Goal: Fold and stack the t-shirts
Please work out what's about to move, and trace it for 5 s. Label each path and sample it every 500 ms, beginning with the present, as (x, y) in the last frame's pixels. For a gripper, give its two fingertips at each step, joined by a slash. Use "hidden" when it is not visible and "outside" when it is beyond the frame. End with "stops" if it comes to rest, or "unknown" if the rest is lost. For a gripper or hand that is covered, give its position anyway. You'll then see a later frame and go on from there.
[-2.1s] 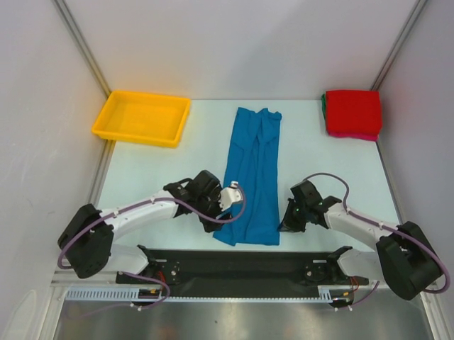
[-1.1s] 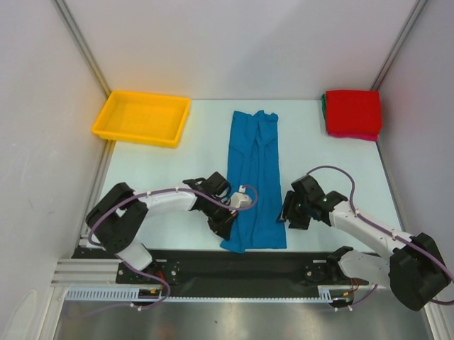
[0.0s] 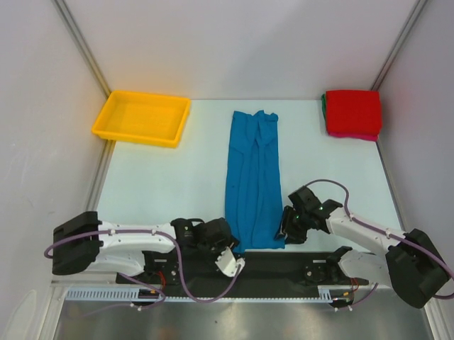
blue t-shirt: (255, 181) (254, 179) (254, 166) (254, 156) stops
robot's left gripper: (227, 235)/(217, 250) (223, 249)/(223, 249) (234, 184)/(234, 184) (231, 157)/(231, 157) (233, 149)/(236, 154) (217, 135)/(226, 144) (222, 158)/(230, 166) (227, 159)/(234, 169) (233, 180)/(238, 189) (228, 179)/(234, 191) (227, 187)/(230, 204)
robot's right gripper: (275, 238)/(284, 242) (282, 242)/(282, 242) (277, 191)/(277, 191) (275, 161)/(275, 161) (272, 154)/(283, 160) (273, 164)/(275, 165) (262, 166)/(263, 167) (271, 141)/(273, 142) (275, 174)/(278, 175) (282, 189)/(285, 190) (280, 195)/(288, 198)

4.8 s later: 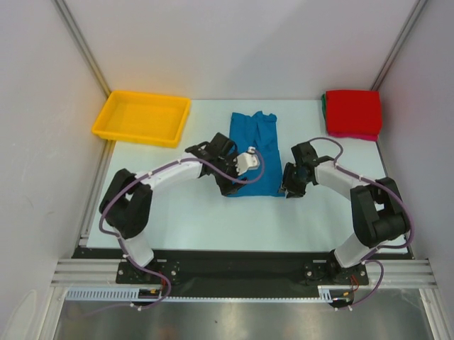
blue t-shirt: (255, 156) (255, 156) (257, 166) (259, 195) (256, 190) (257, 182) (258, 178) (258, 178) stops
robot's left gripper: (231, 177)/(236, 194) (225, 188)/(227, 201) (226, 197)/(226, 197) (215, 233)/(215, 233) (226, 179)/(226, 179) (230, 157)/(230, 157) (230, 153)/(234, 157) (225, 144)/(231, 149) (245, 159)/(249, 162) (239, 150)/(244, 153) (223, 132)/(234, 140)
robot's right gripper: (279, 192)/(287, 196) (279, 191)/(282, 192) (285, 200)/(285, 200) (285, 238)/(285, 238) (286, 190)/(286, 190) (287, 167)/(287, 167) (282, 152)/(291, 158) (291, 161)/(291, 161) (276, 156)/(276, 156) (275, 146)/(279, 149) (285, 156)/(299, 163)

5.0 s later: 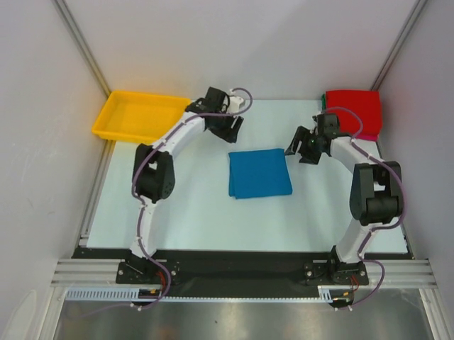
blue t-shirt: (260, 174) (260, 174) (257, 174) (292, 141) (312, 126) (327, 114) (335, 105) (344, 99) (350, 106) stops
robot's left gripper: (224, 134)/(236, 141) (210, 134)/(222, 143) (209, 136)/(221, 146) (204, 132)/(216, 142) (198, 135)/(213, 148) (195, 133)/(211, 146) (194, 133)/(210, 146) (192, 132)/(208, 146) (189, 133)/(205, 147) (188, 137)/(204, 150) (187, 139)/(203, 153)
robot's right gripper: (285, 154)/(299, 161) (274, 165)/(282, 173) (273, 172)/(273, 172) (302, 128)/(302, 128) (325, 112)/(325, 112) (341, 98)/(341, 98) (346, 88)/(346, 88) (357, 83)/(357, 83) (370, 95)/(370, 95) (376, 96)/(394, 99) (374, 87)/(374, 87)

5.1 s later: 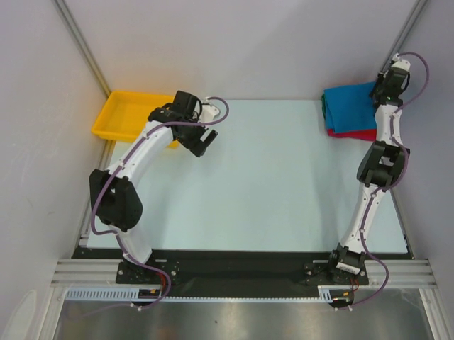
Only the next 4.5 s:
robot's left gripper: (187, 139)/(203, 153) (183, 140)/(199, 154) (182, 140)/(198, 154) (178, 145)/(194, 160) (173, 144)/(189, 158) (170, 146)/(187, 160) (169, 143)/(186, 157) (161, 151)/(181, 167) (152, 178)/(173, 191) (147, 177)/(170, 188)
robot's right gripper: (377, 90)/(377, 90) (372, 100)/(372, 100) (378, 82)/(385, 85) (380, 84)/(380, 84) (367, 93)/(367, 93) (371, 85)/(371, 85) (377, 75)/(380, 77) (364, 80)/(384, 93) (340, 159)/(360, 174) (328, 181)/(346, 198)

